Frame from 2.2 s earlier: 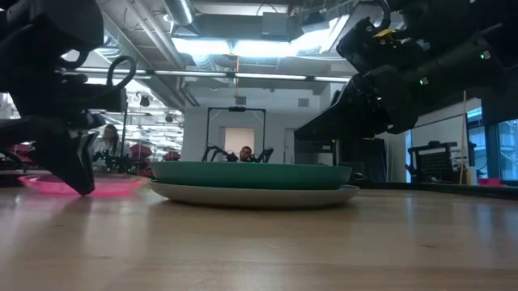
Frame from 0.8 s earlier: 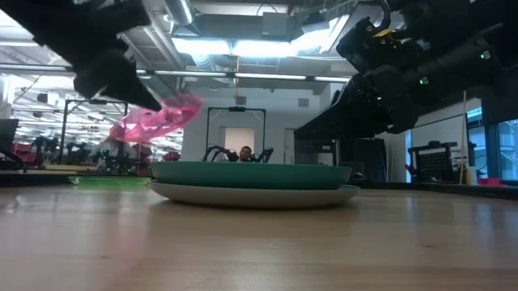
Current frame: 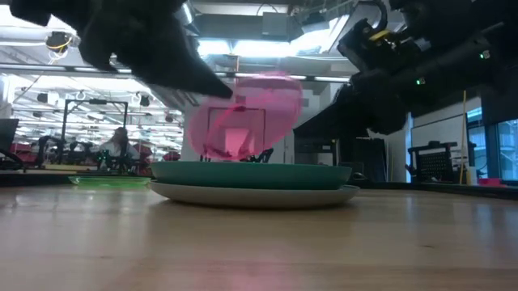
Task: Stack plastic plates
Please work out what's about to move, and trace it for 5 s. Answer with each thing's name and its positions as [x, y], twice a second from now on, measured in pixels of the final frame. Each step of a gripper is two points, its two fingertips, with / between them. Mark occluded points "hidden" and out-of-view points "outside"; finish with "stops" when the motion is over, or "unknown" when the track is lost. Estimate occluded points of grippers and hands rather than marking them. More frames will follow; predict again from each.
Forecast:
translucent pink plate: [245, 118] [251, 131] [253, 148] hidden hidden hidden hidden hidden hidden hidden hidden
translucent green plate: [109, 182] [109, 182] [109, 182] [109, 182] [109, 182] [109, 182] [109, 182] [109, 182] [113, 180] [133, 173] [153, 166]
robot's left gripper: [232, 94]/[232, 94] [236, 117]/[236, 117] [237, 135]/[236, 135] [213, 119]/[207, 122] [152, 126]/[150, 130] [128, 150]/[126, 154] [128, 157]/[128, 160] [123, 176]/[123, 180] [118, 183]/[119, 187] [119, 187]/[119, 188] [143, 170]/[143, 170]
robot's right gripper: [297, 128]/[300, 126] [329, 50]/[331, 53] [332, 52]/[333, 54] [333, 54]/[334, 56] [333, 54]/[333, 57] [333, 54]/[333, 57] [332, 57]/[333, 59] [329, 62]/[330, 63] stops

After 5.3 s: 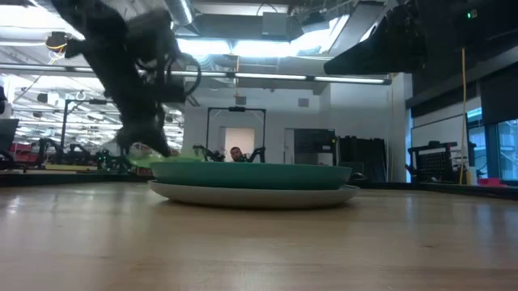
translucent green plate: [164, 162] [195, 157] [226, 152] [257, 147] hidden hidden hidden hidden hidden hidden hidden
translucent orange plate: hidden hidden hidden hidden hidden hidden hidden hidden hidden [45, 160] [179, 106]
robot's left gripper: [168, 155]/[168, 155] [204, 118]/[203, 118] [221, 93]/[221, 93] [234, 114]/[231, 112] [164, 127]/[152, 121] [14, 164]/outside outside outside outside [74, 135]/[73, 135] [201, 78]/[201, 78]

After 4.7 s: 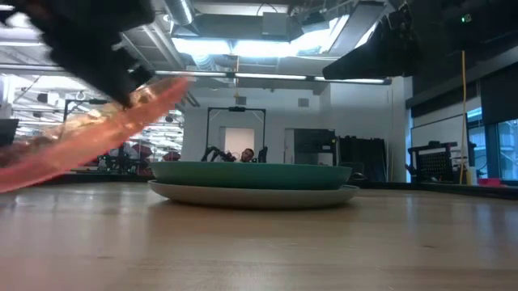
translucent orange plate: [81, 140] [244, 83] [257, 133] hidden hidden hidden hidden hidden hidden hidden hidden
robot's left gripper: [130, 108]/[130, 108] [219, 68]/[219, 68] [230, 110]/[230, 110] [232, 121]/[233, 120] [221, 97]/[223, 94] [198, 68]/[195, 64] [170, 83]/[168, 81] [157, 77]/[155, 76] [132, 74]/[131, 74] [123, 78]/[122, 77] [123, 63]/[122, 62]
robot's right gripper: [326, 68]/[327, 70] [326, 69]/[328, 71] [327, 72]/[328, 73] [328, 72]/[328, 74] [328, 73]/[329, 75] [330, 60]/[331, 64] [372, 57]/[367, 65] [403, 71]/[400, 74] [406, 66]/[405, 66] [411, 69]/[411, 69] [416, 68]/[416, 68]

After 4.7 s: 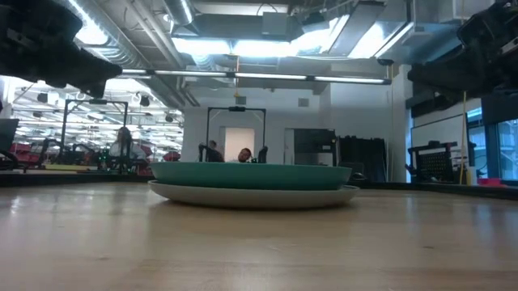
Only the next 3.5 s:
robot's right gripper: [414, 70]/[414, 70] [416, 71]/[416, 71] [432, 60]/[432, 61] [435, 59]/[435, 59] [417, 73]/[417, 73] stops

